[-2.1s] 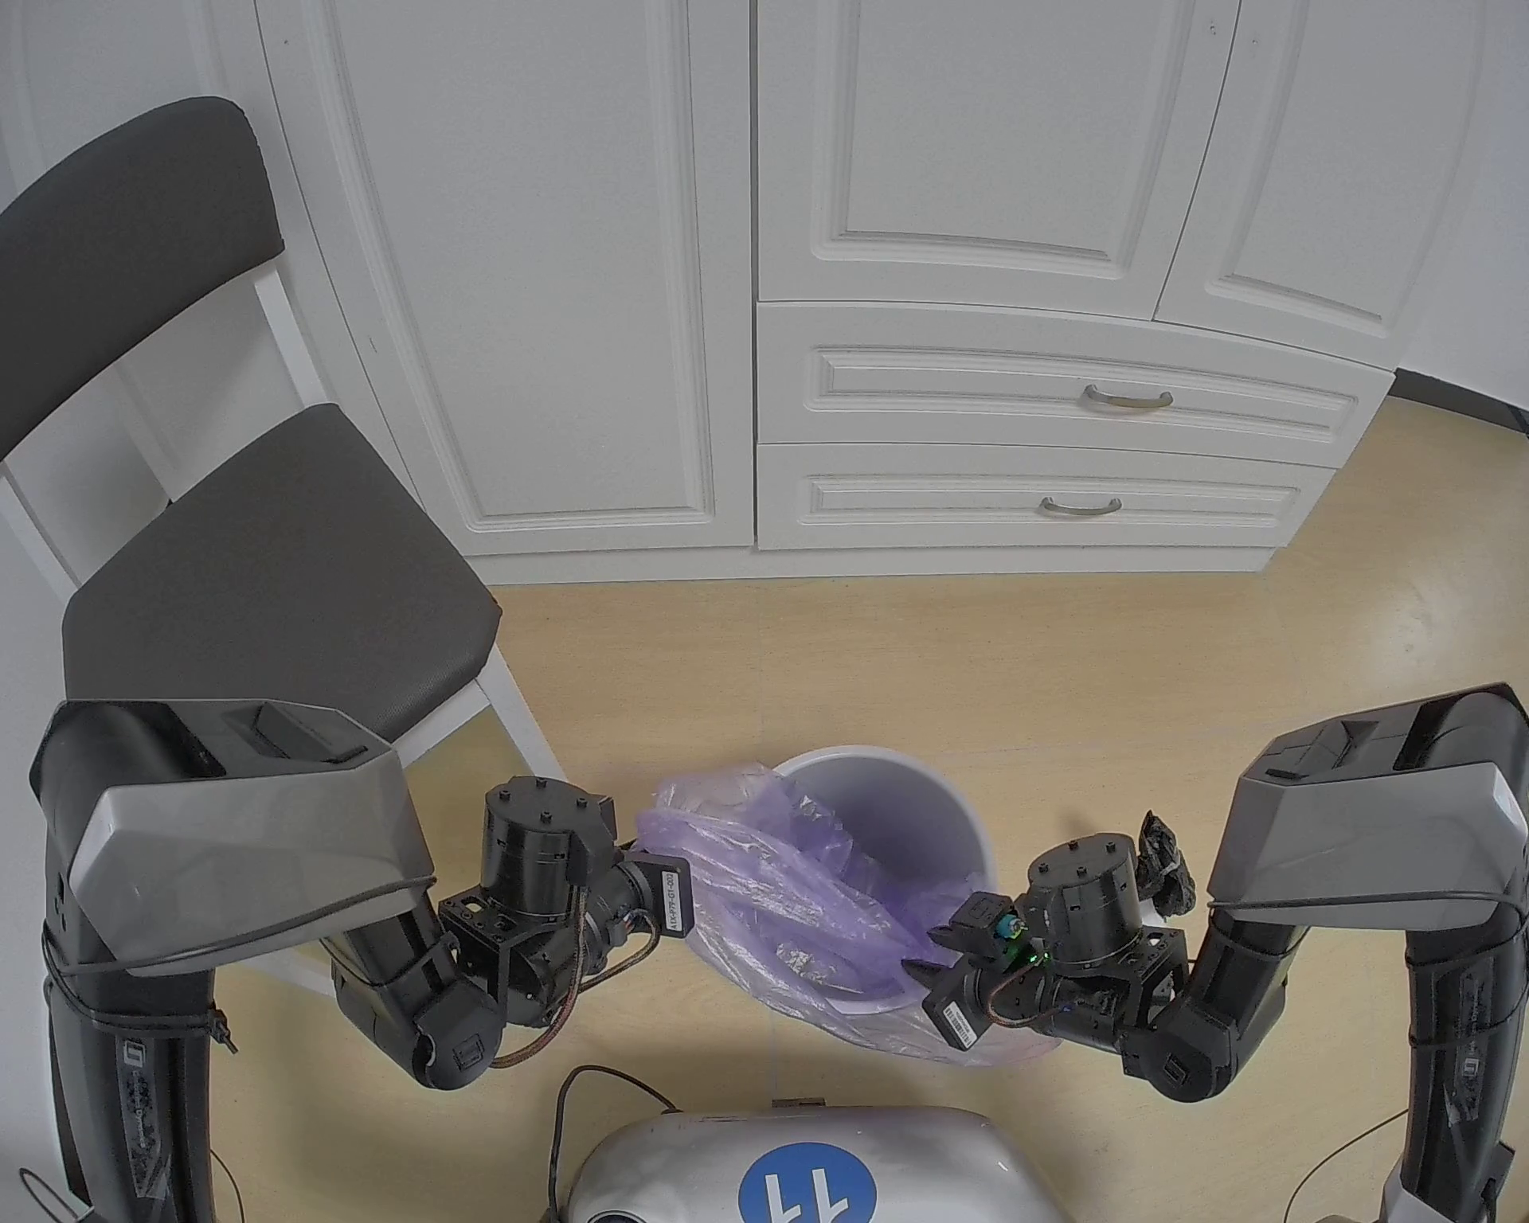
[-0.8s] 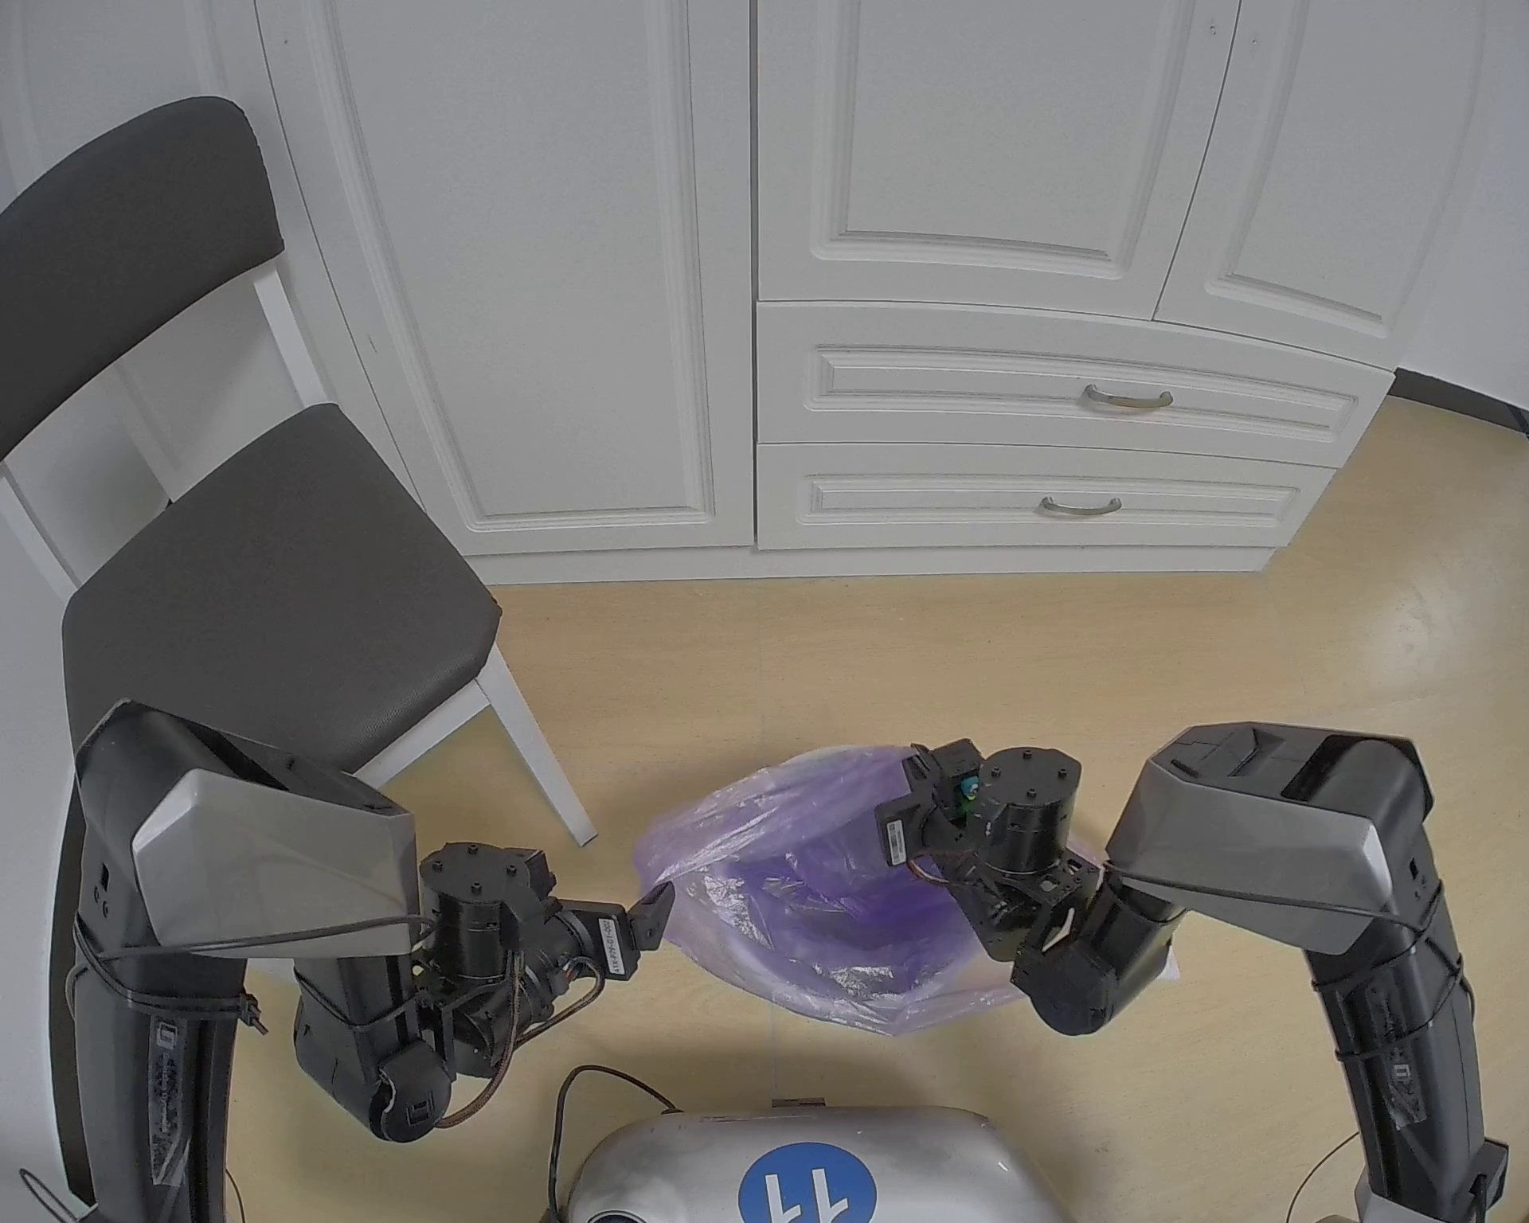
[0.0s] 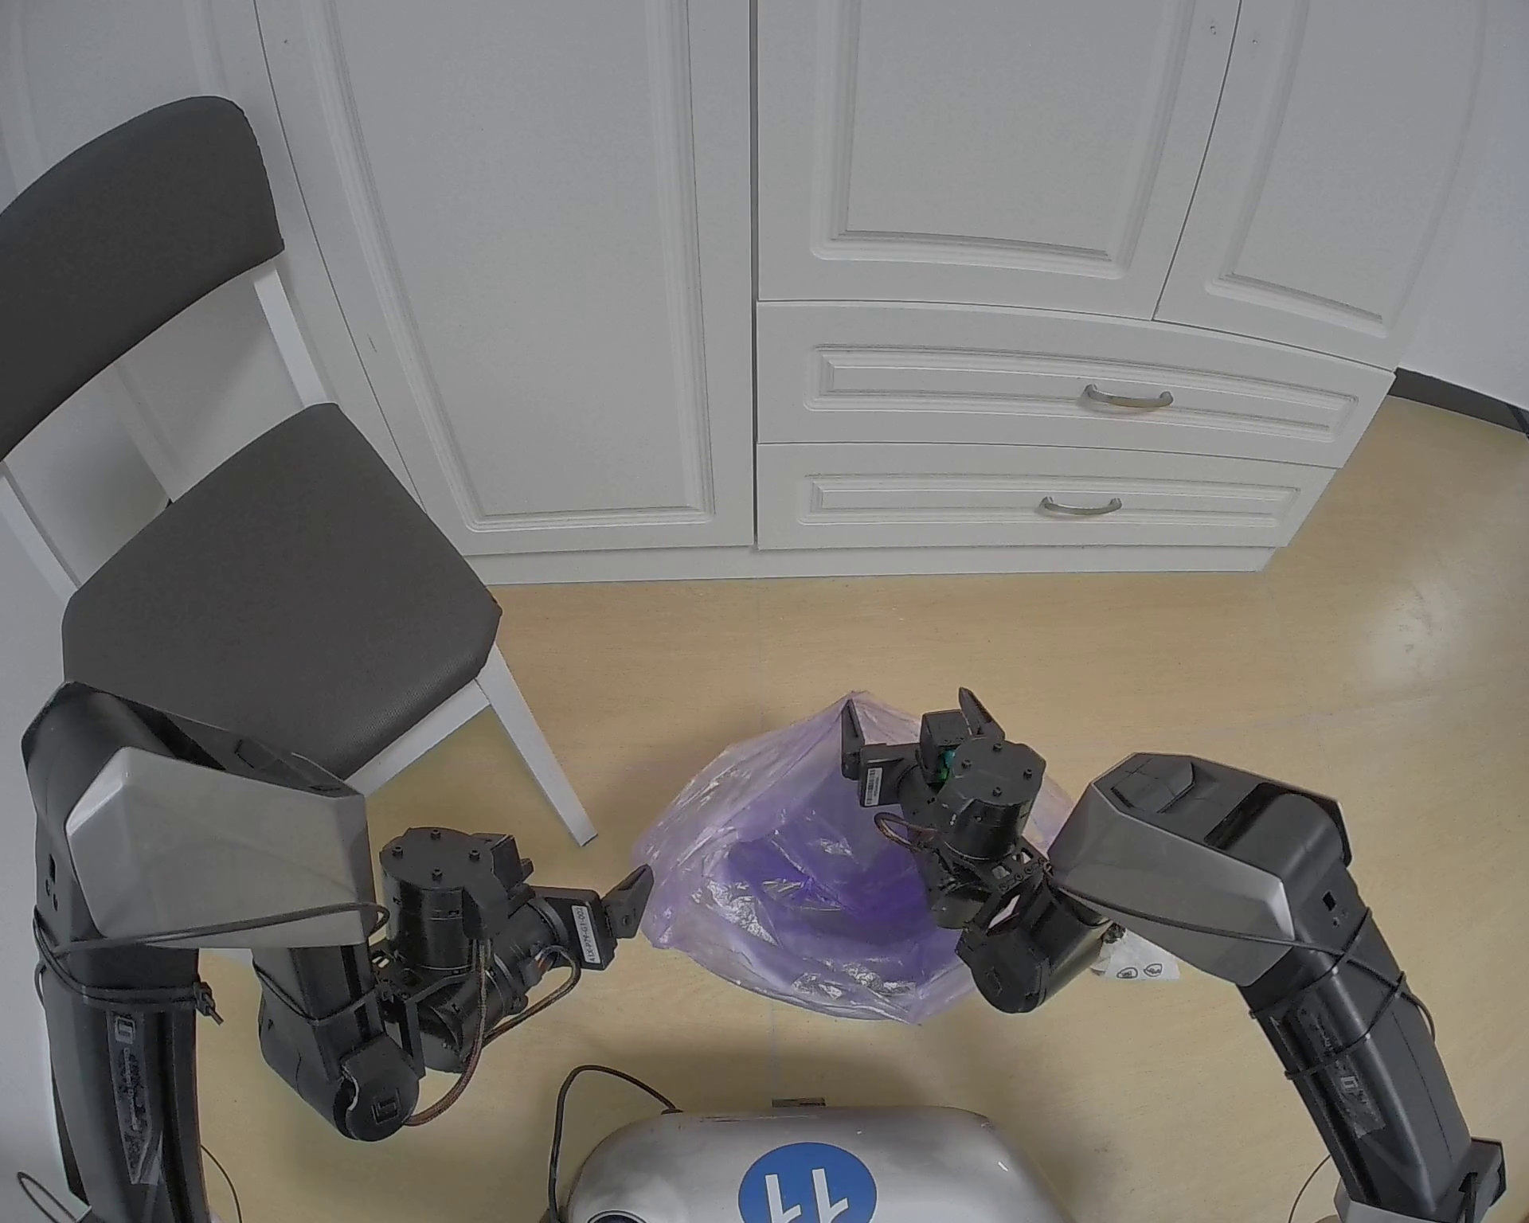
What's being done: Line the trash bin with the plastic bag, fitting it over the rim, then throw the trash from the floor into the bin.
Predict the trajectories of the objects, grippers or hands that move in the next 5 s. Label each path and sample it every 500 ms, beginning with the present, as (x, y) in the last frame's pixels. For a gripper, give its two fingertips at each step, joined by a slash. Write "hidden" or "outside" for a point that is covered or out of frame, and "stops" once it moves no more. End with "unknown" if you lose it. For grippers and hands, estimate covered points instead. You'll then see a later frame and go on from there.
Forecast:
robot's left gripper: (531, 873)/(645, 879) (534, 850)/(653, 866) (586, 821)/(705, 843) (643, 786)/(757, 808) (613, 733)/(721, 742) (607, 729)/(712, 732) (600, 704)/(707, 704) (621, 753)/(733, 763) (597, 760)/(703, 765) (576, 800)/(676, 806) (567, 758)/(672, 762)
robot's right gripper: (852, 706)/(959, 695) (889, 741)/(1000, 725) (975, 759)/(1082, 745) (1016, 803)/(1114, 779) (1013, 787)/(1110, 772) (1000, 789)/(1094, 778) (991, 823)/(1083, 811) (997, 812)/(1091, 800) (1010, 835)/(1103, 815) (1013, 867)/(1103, 843) (1037, 815)/(1132, 792)

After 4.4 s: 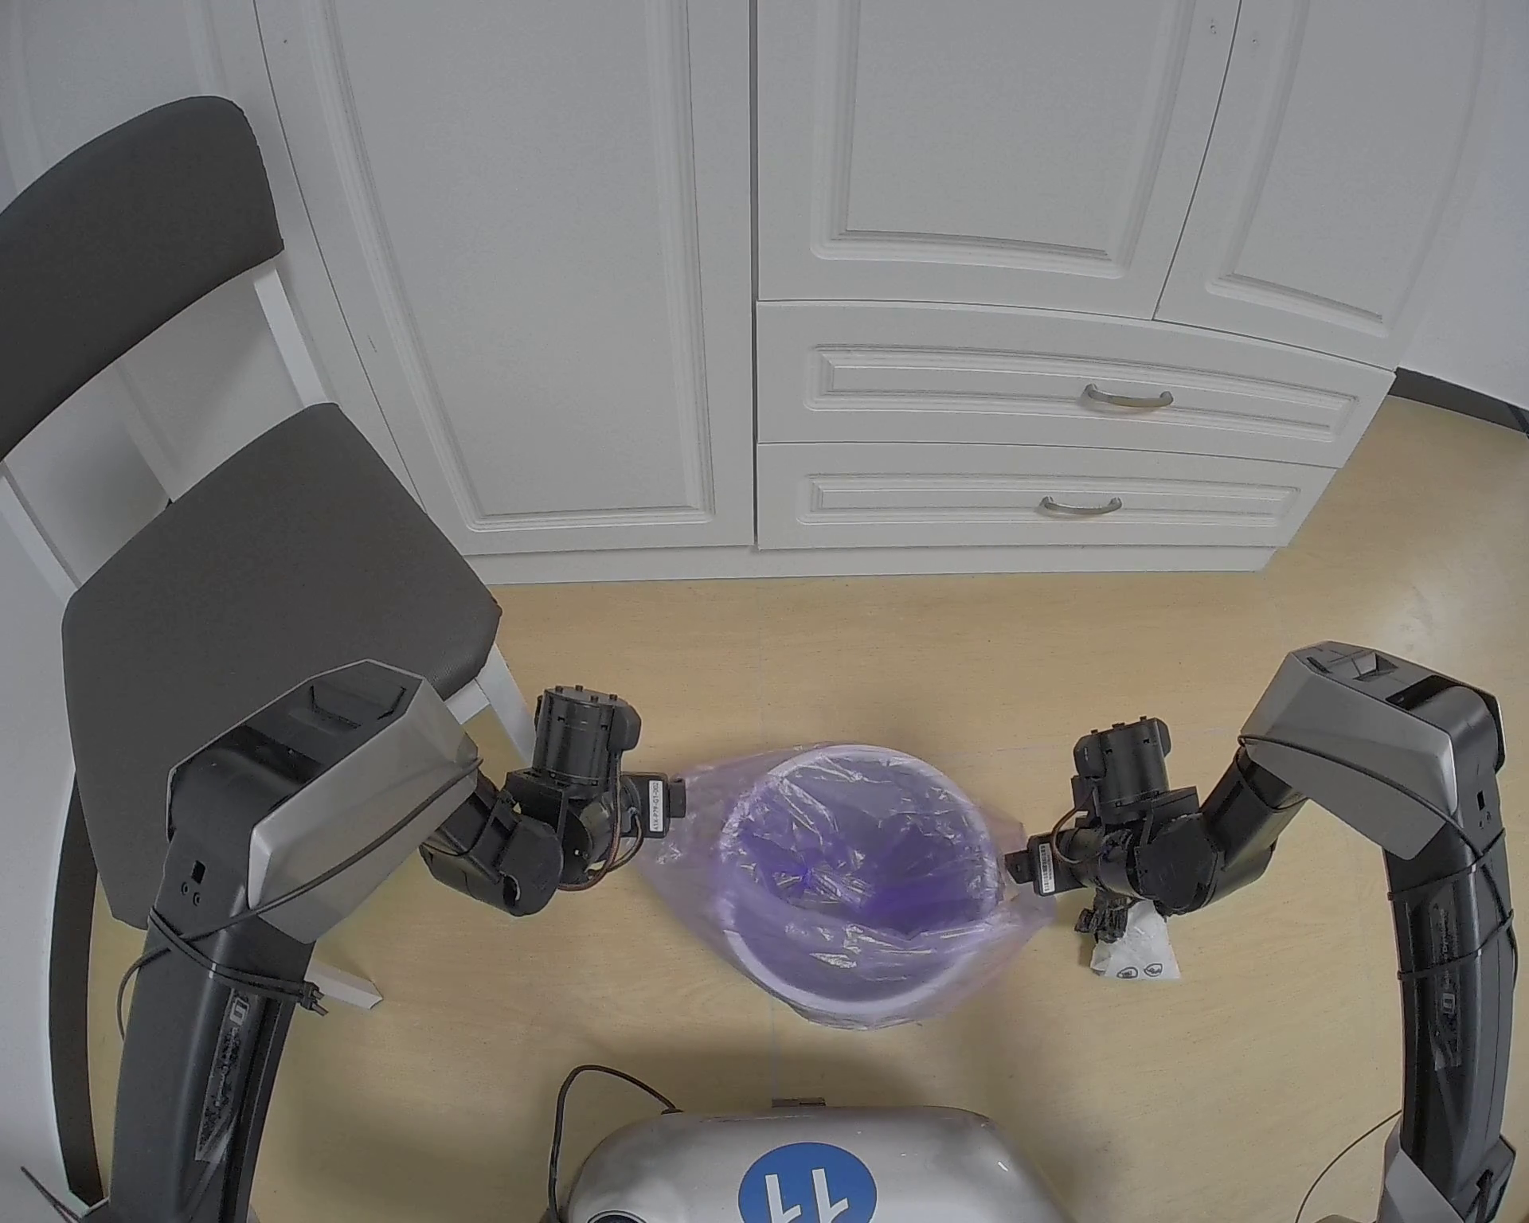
purple plastic bag: (851, 879) (849, 879) (848, 879) (845, 884) (837, 868) (826, 836) (818, 814) stops
white round trash bin: (858, 879) (858, 879) (858, 879) (858, 879) (849, 862) (835, 833) (827, 809) stops
robot's left gripper: (577, 785)/(677, 790) (570, 768)/(674, 773) (571, 769)/(683, 776) (586, 811)/(701, 825) (584, 823)/(699, 837) (563, 809)/(677, 814) (540, 796)/(654, 795) (534, 794)/(649, 791) (530, 790)/(646, 786) stops
robot's right gripper: (1013, 860)/(1104, 839) (1029, 827)/(1123, 803) (972, 867)/(1072, 827) (961, 1025)/(1046, 952) (941, 998)/(1032, 942) (974, 882)/(1069, 857) (970, 781)/(1060, 792) (1023, 780)/(1110, 784) (924, 758)/(1024, 782) (875, 772)/(977, 799) (931, 795)/(1036, 804)

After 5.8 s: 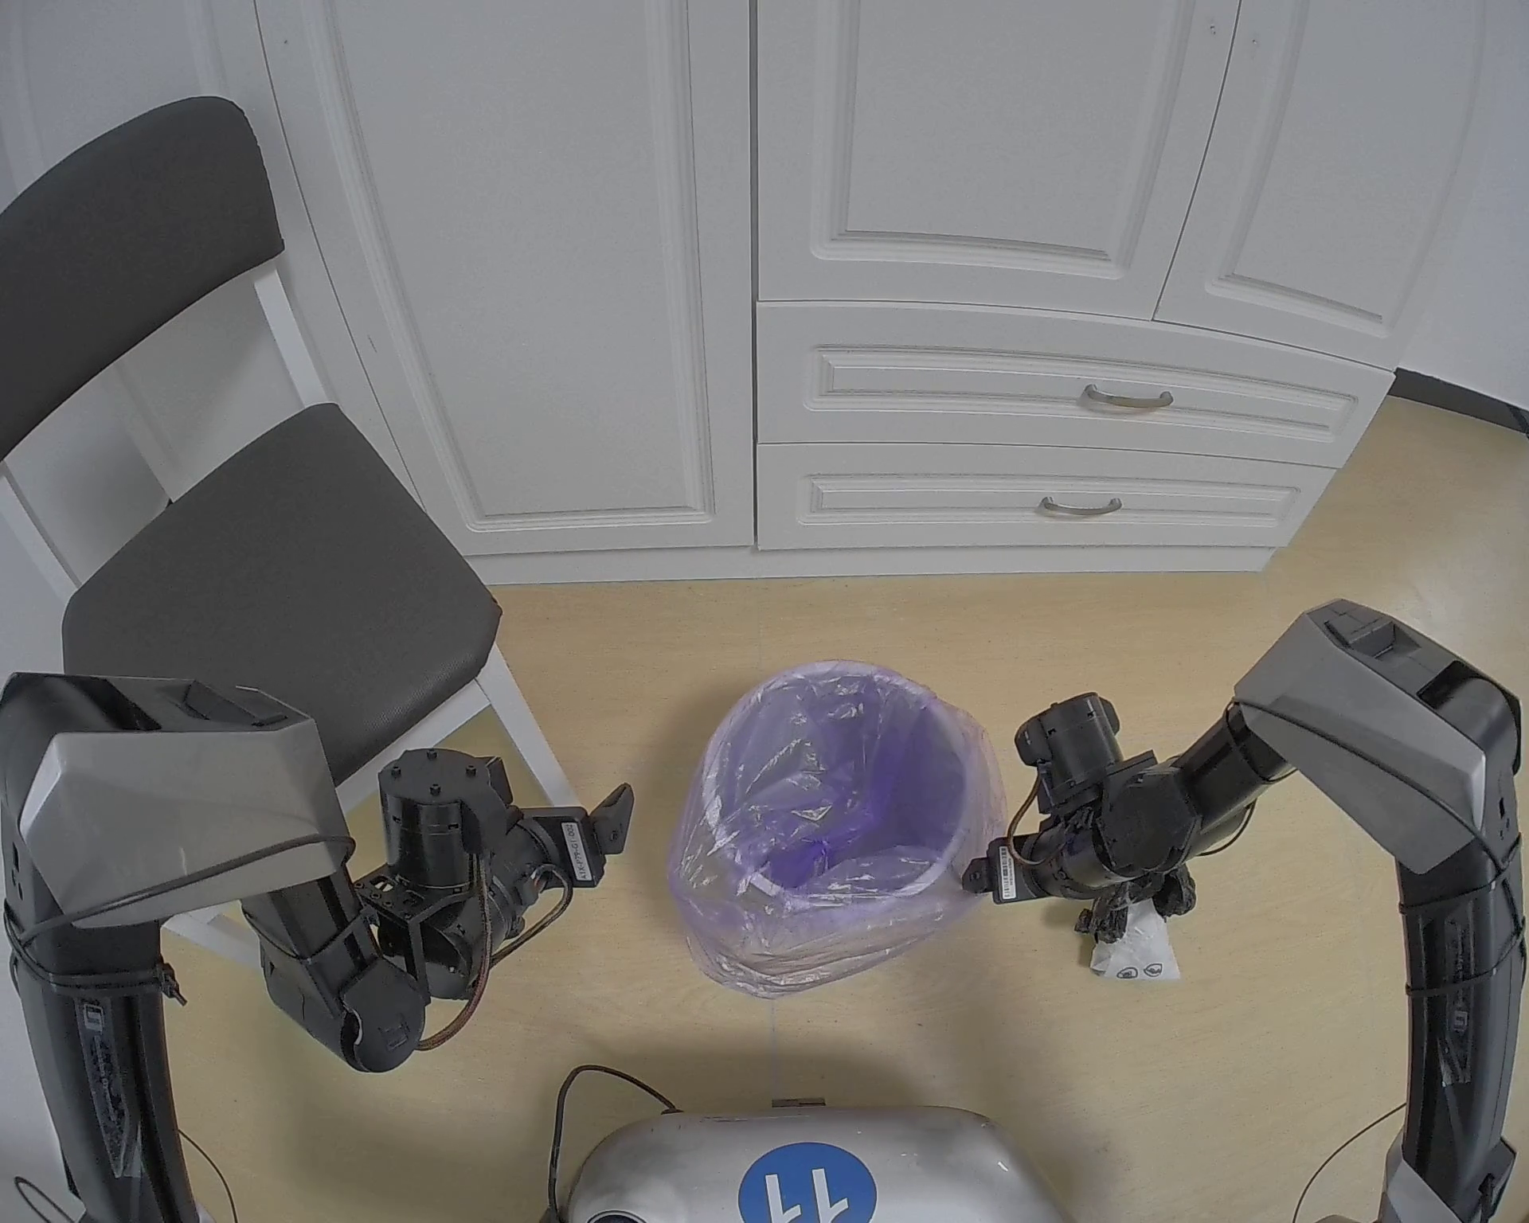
purple plastic bag: (831, 824) (845, 811) (857, 801) stops
robot's right gripper: (973, 883)/(1071, 870) (972, 826)/(1064, 838) (999, 731)/(1078, 772) (1039, 749)/(1125, 775) (1060, 771)/(1152, 781) (1069, 791)/(1165, 779) (1064, 828)/(1160, 795) (1070, 882)/(1160, 832) (1071, 902)/(1156, 847) (984, 883)/(1076, 848) (951, 860)/(1039, 850)

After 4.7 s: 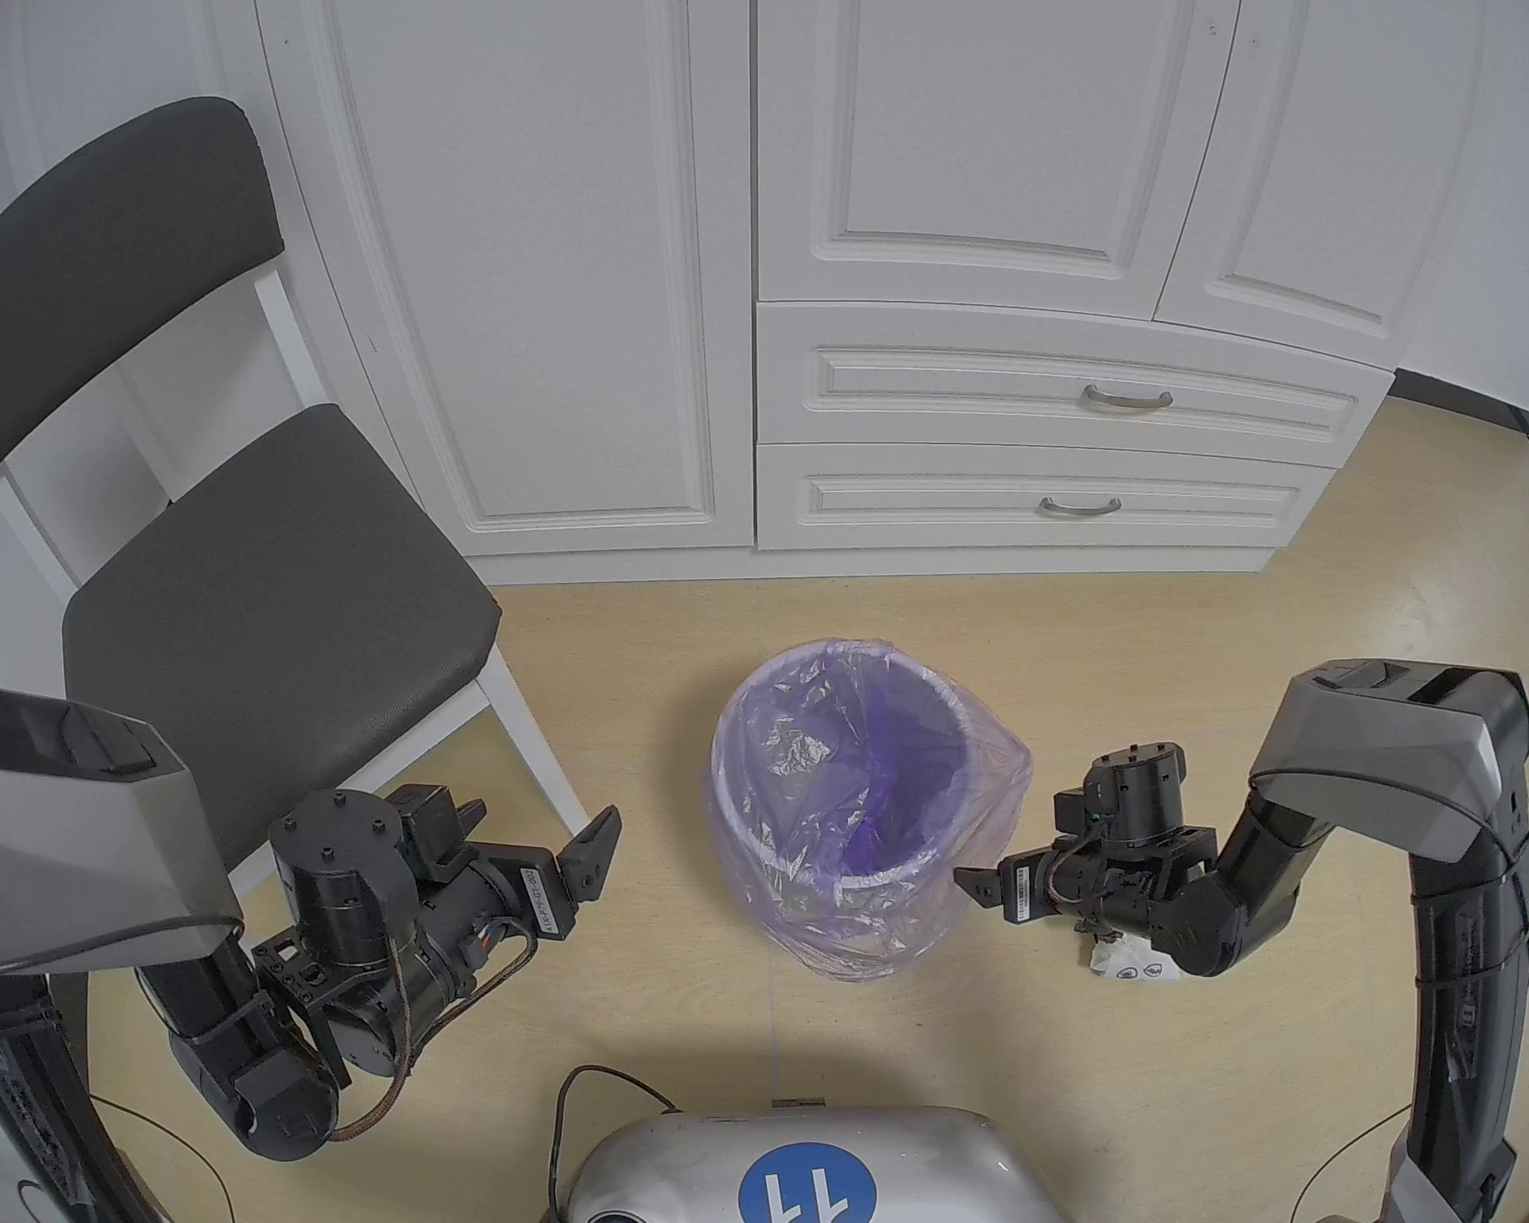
robot's left gripper: (485, 815)/(612, 822) (486, 815)/(612, 821) (482, 815)/(606, 819) (477, 813)/(601, 817) (482, 814)/(606, 817) (496, 839)/(619, 846) (504, 845)/(626, 851) (543, 834)/(659, 835) (565, 869)/(671, 869) (549, 887)/(650, 886) (519, 843)/(626, 848)
robot's right gripper: (962, 874)/(1054, 850) (953, 880)/(1040, 876) (970, 835)/(1056, 846) (1008, 766)/(1087, 790) (973, 806)/(1052, 830) (973, 838)/(1053, 857) (999, 830)/(1078, 857) (1099, 837)/(1177, 875) (1150, 820)/(1232, 858) (1124, 846)/(1212, 872) (1127, 851)/(1217, 868)

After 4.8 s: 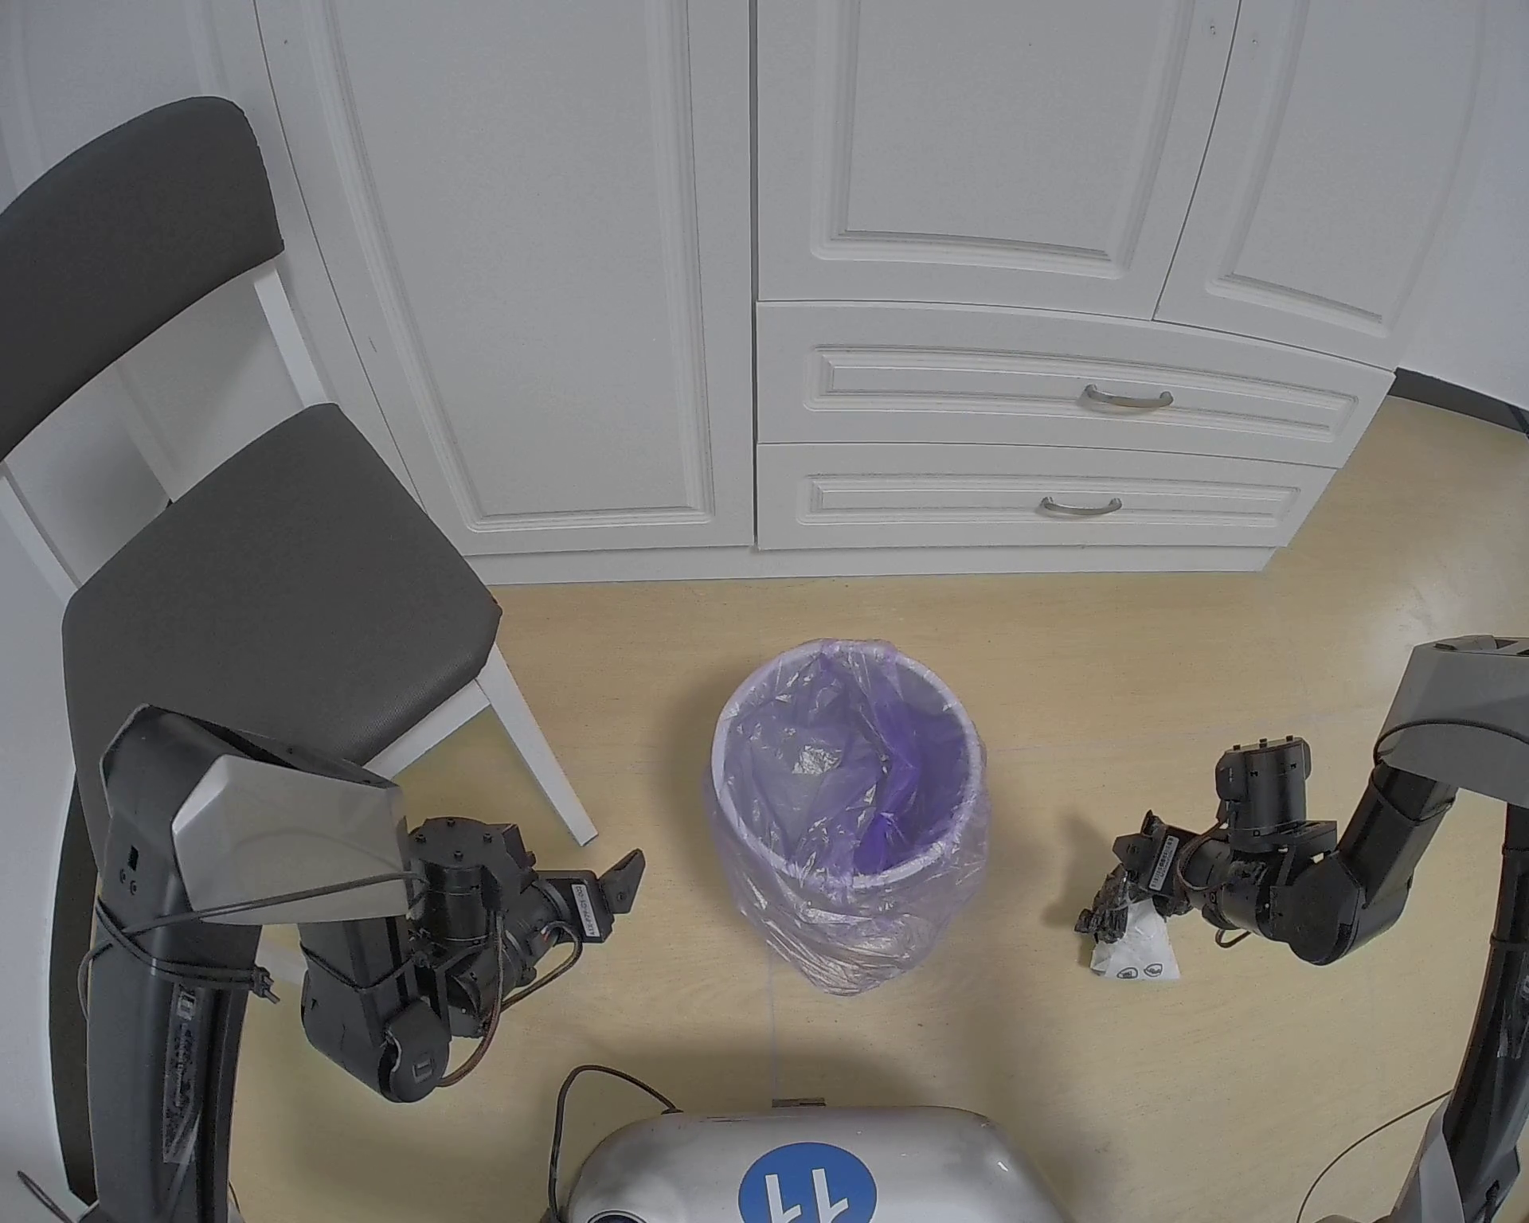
robot's left gripper: (535, 865)/(638, 863) (494, 808)/(613, 831) (441, 778)/(569, 831) (387, 752)/(519, 822) (394, 771)/(526, 843) (411, 876)/(539, 934) (379, 790)/(513, 832) (350, 764)/(487, 811) (354, 765)/(490, 810) stops
robot's right gripper: (1122, 846)/(1209, 871) (1149, 853)/(1244, 847) (1189, 880)/(1287, 841) (1234, 885)/(1332, 827) (1242, 940)/(1334, 883) (1257, 899)/(1345, 859) (1262, 780)/(1349, 764) (1225, 771)/(1312, 758) (1207, 801)/(1292, 791) (1161, 848)/(1241, 843) (1125, 817)/(1197, 827)

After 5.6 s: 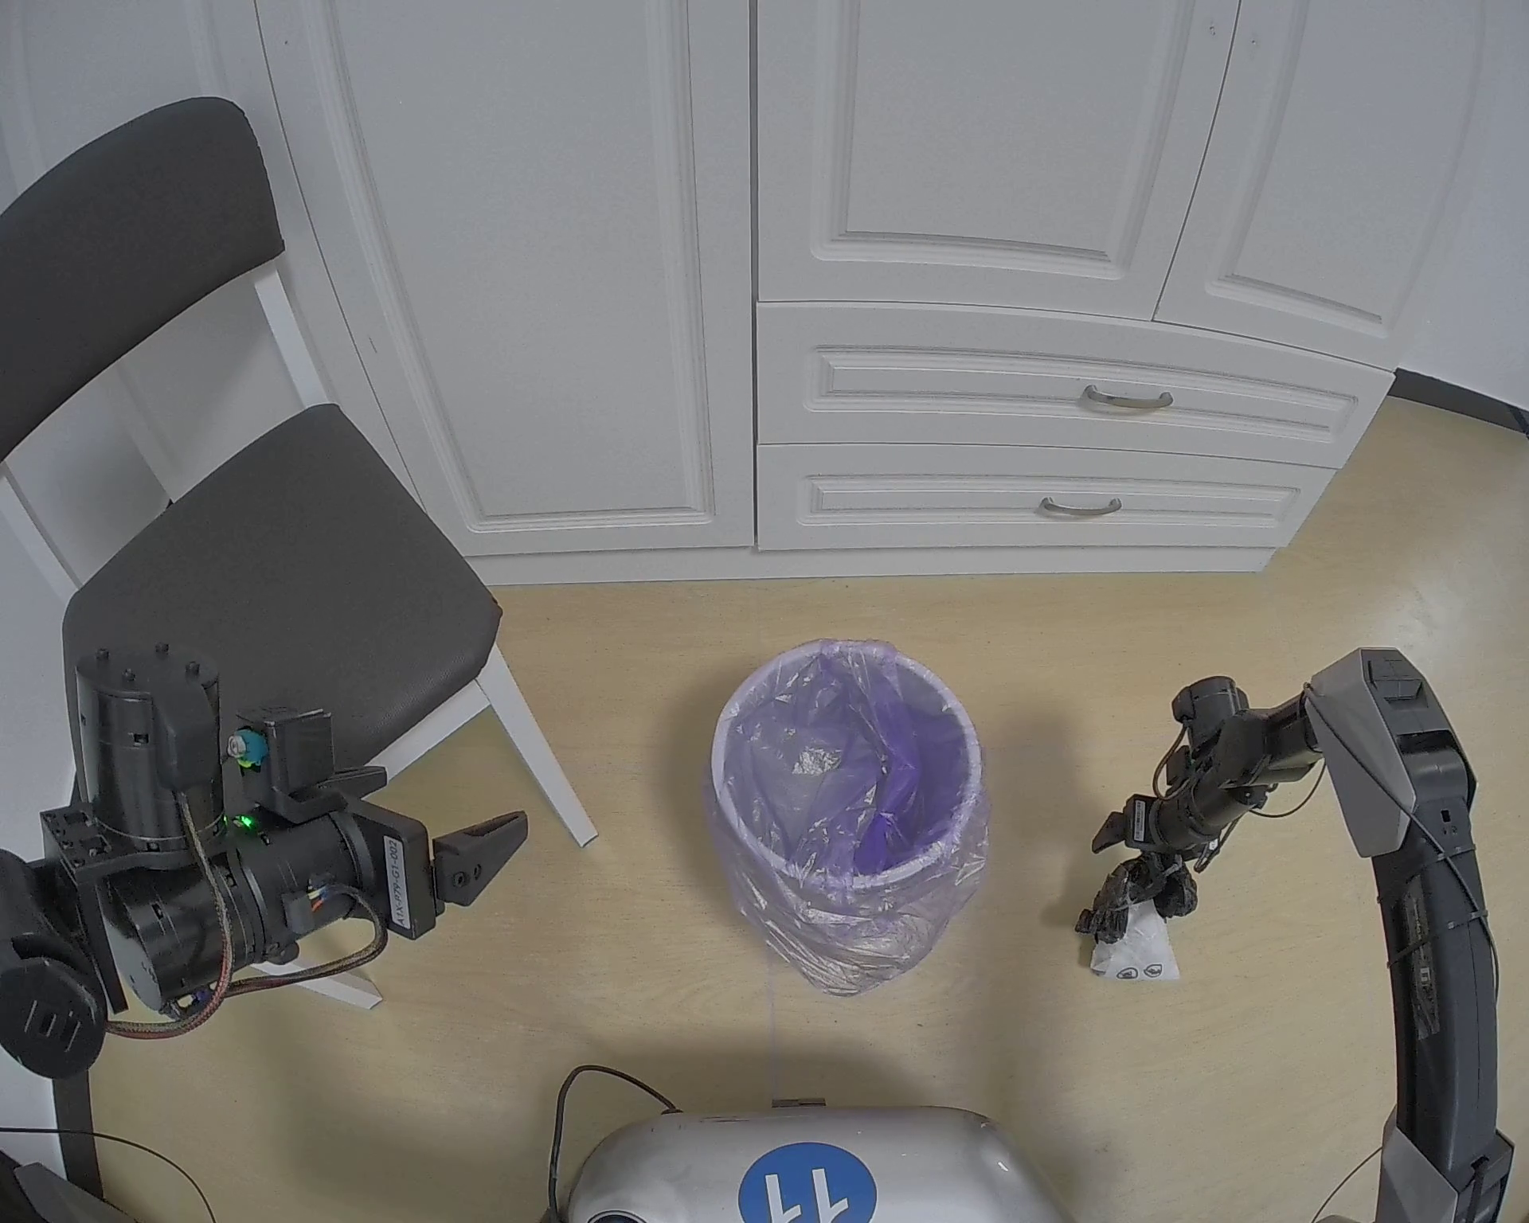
crumpled black and white trash: (1137, 903) (1135, 905) (1128, 910) (1122, 885) (1117, 860) (1118, 823) (1130, 778) (1153, 733) (1147, 708) (1123, 665) (1038, 642)
robot's left gripper: (386, 785)/(520, 828) (393, 793)/(527, 837) (394, 799)/(528, 843) (391, 799)/(525, 844) (376, 781)/(511, 824) (365, 766)/(500, 807) (345, 751)/(480, 788) (335, 740)/(468, 773) (330, 731)/(463, 762) stops
robot's right gripper: (1101, 849)/(1174, 859) (1101, 860)/(1164, 869) (1131, 866)/(1135, 866) (1143, 858)/(1148, 860) (1146, 820)/(1150, 822) (1148, 773)/(1152, 775) (1153, 729)/(1158, 731) (1180, 696)/(1186, 697) (1180, 678)/(1186, 678) (1154, 623)/(1161, 622) (1065, 604)/(1072, 604)

